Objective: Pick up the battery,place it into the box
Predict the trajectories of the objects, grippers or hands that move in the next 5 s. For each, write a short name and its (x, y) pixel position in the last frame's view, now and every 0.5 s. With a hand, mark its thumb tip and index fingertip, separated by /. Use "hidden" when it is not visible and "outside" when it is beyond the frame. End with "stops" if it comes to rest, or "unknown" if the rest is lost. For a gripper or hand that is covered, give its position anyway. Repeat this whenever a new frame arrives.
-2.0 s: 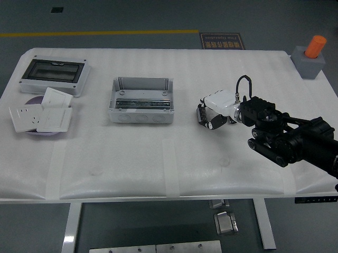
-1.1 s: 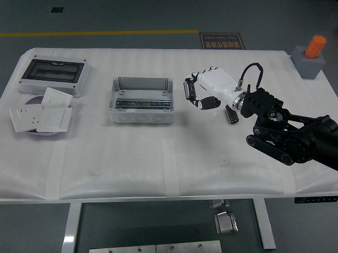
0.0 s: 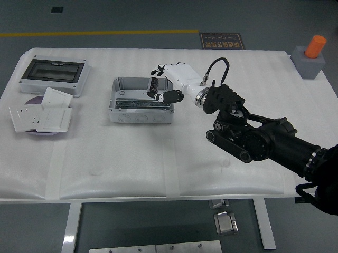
dark cylindrical battery: (153, 87) (154, 110) stops
white five-fingered robot hand: (149, 94)/(152, 73) (171, 102)/(177, 64) (228, 126)/(229, 91) (228, 128)/(229, 95) (227, 129)/(229, 101) (225, 127)/(227, 106) (226, 125)/(228, 107) (227, 120)/(228, 106) (230, 114)/(227, 105) (223, 122)/(220, 92) (238, 129)/(229, 93)

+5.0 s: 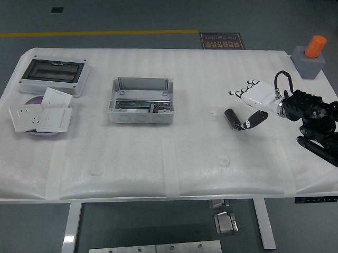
dark cylindrical battery: (154, 110) (154, 110) (154, 110) (154, 110) (154, 110) (154, 110) (154, 110) (153, 110) (150, 110) (140, 110) (143, 110)
dark cylindrical battery: (233, 119) (233, 119) (233, 119) (232, 118) (220, 107) (190, 71) (169, 61) (158, 78) (161, 102) (161, 110) (161, 110)
white five-fingered robot hand: (238, 129)/(229, 93) (240, 132)/(227, 101) (238, 130)/(227, 107) (236, 127)/(225, 108) (222, 116)/(215, 96) (191, 84)/(188, 56) (169, 75)/(168, 47) (157, 87)/(156, 58) (151, 93)/(156, 59) (159, 77)/(170, 38) (196, 69)/(213, 36)

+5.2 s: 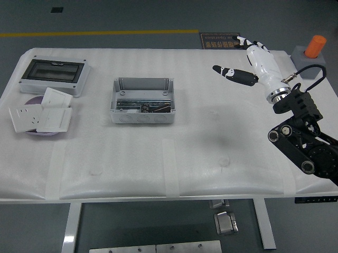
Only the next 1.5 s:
white five-fingered robot hand: (213, 67)/(233, 37) (216, 83)/(231, 64) (225, 87)/(239, 70) (235, 82)/(250, 66)

